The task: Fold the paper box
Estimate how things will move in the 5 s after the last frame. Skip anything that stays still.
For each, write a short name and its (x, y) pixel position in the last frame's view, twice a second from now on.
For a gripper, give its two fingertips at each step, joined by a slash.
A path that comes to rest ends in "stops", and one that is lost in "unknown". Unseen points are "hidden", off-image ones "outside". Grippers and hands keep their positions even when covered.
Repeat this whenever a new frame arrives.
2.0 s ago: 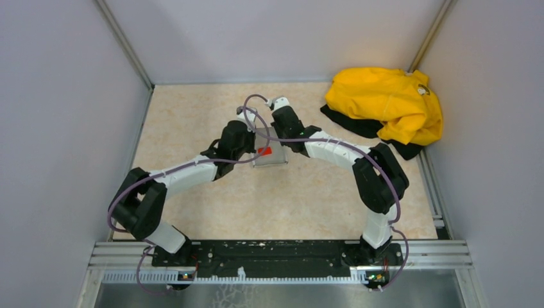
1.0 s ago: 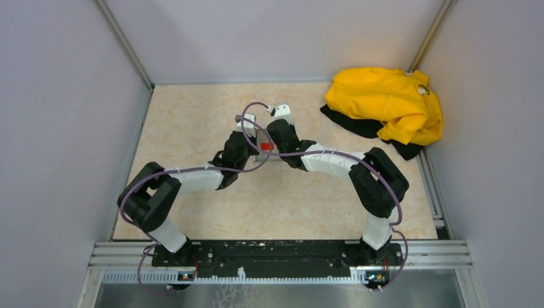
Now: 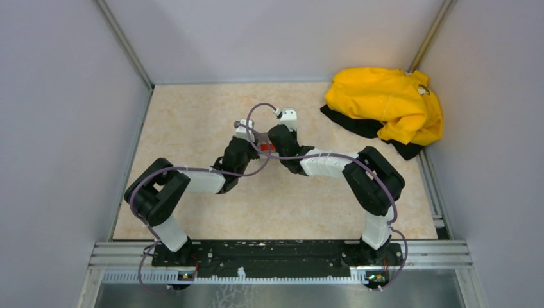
robot's left gripper: (257, 139)/(258, 139) (257, 148)/(258, 149) (261, 163)/(262, 164) (256, 165)/(258, 165) (240, 161)/(246, 162) (248, 136)/(252, 136) (254, 151)/(256, 151) (255, 158)/(257, 158) (248, 147)/(255, 148) (237, 153)/(256, 155) (236, 159)/(256, 161)
robot's right gripper: (283, 138)/(283, 138) (283, 145)/(283, 145) (278, 161)/(279, 161) (281, 165)/(286, 165) (287, 153)/(291, 152) (267, 134)/(271, 133) (271, 157)/(274, 156) (271, 158)/(274, 158) (273, 156)/(277, 155) (279, 163)/(302, 158) (274, 157)/(296, 153)

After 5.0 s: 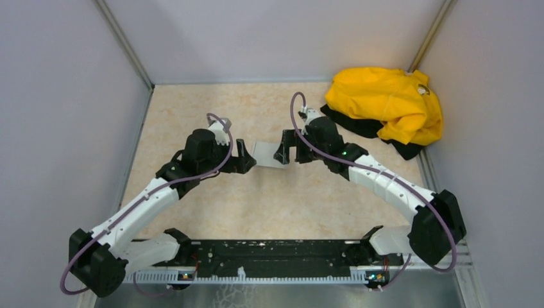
robot's left gripper: (235, 159)/(255, 161) (237, 166)/(256, 167) (230, 149)/(246, 147) (243, 149)/(256, 147) (248, 153)/(261, 151) stops
robot's right gripper: (275, 155)/(296, 153) (281, 151)/(303, 151) (285, 143)/(303, 145) (278, 145)/(293, 148) (276, 151)/(291, 154) (270, 154)/(285, 156) (269, 153)/(284, 156) (271, 152)/(285, 155) stops

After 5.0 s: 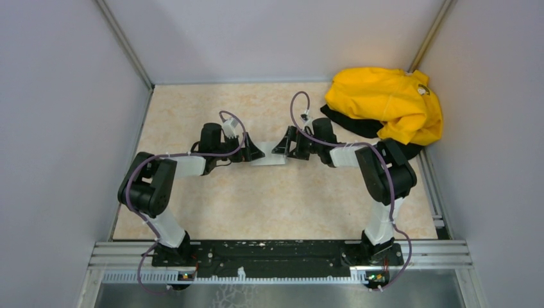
white paper box: (268, 154) (268, 154) (269, 153) (270, 153) (273, 158) (273, 165) (273, 168) stops
robot's left gripper: (251, 155)/(264, 154) (251, 155)/(264, 154) (251, 155)/(264, 154) (252, 155)/(266, 154) (253, 159)/(266, 159) (254, 165)/(267, 164) (255, 166)/(268, 165) (254, 169)/(268, 167) (253, 170)/(267, 168) (240, 160)/(256, 161) (232, 164)/(248, 166)
robot's right gripper: (273, 151)/(287, 154) (272, 151)/(286, 154) (271, 152)/(285, 155) (272, 148)/(287, 150) (274, 152)/(289, 153) (276, 159)/(291, 161) (277, 164)/(291, 166) (276, 165)/(291, 167) (277, 167)/(292, 169) (287, 170)/(304, 167) (295, 169)/(314, 165)

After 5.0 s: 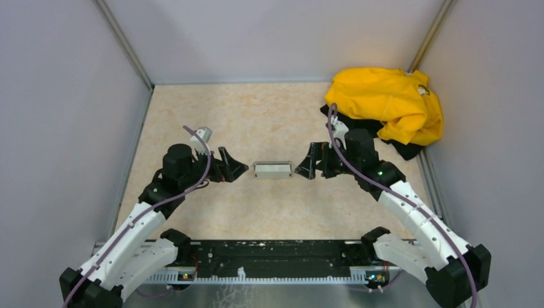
robot's left gripper: (231, 165)/(247, 166) (226, 164)/(242, 165) (217, 148)/(237, 149) (229, 137)/(250, 141) (232, 139)/(252, 145) (243, 146)/(247, 147) (250, 150)/(250, 150) (253, 149)/(260, 153) (253, 150)/(263, 155) (250, 155)/(257, 159) (248, 159)/(257, 163)
robot's right gripper: (296, 169)/(315, 166) (300, 174)/(318, 171) (301, 165)/(320, 159) (297, 158)/(307, 154) (294, 159)/(303, 155) (296, 163)/(300, 160) (295, 165)/(298, 163) (295, 165)/(299, 162) (291, 166)/(299, 161) (290, 164)/(294, 161) (290, 163)/(293, 161)

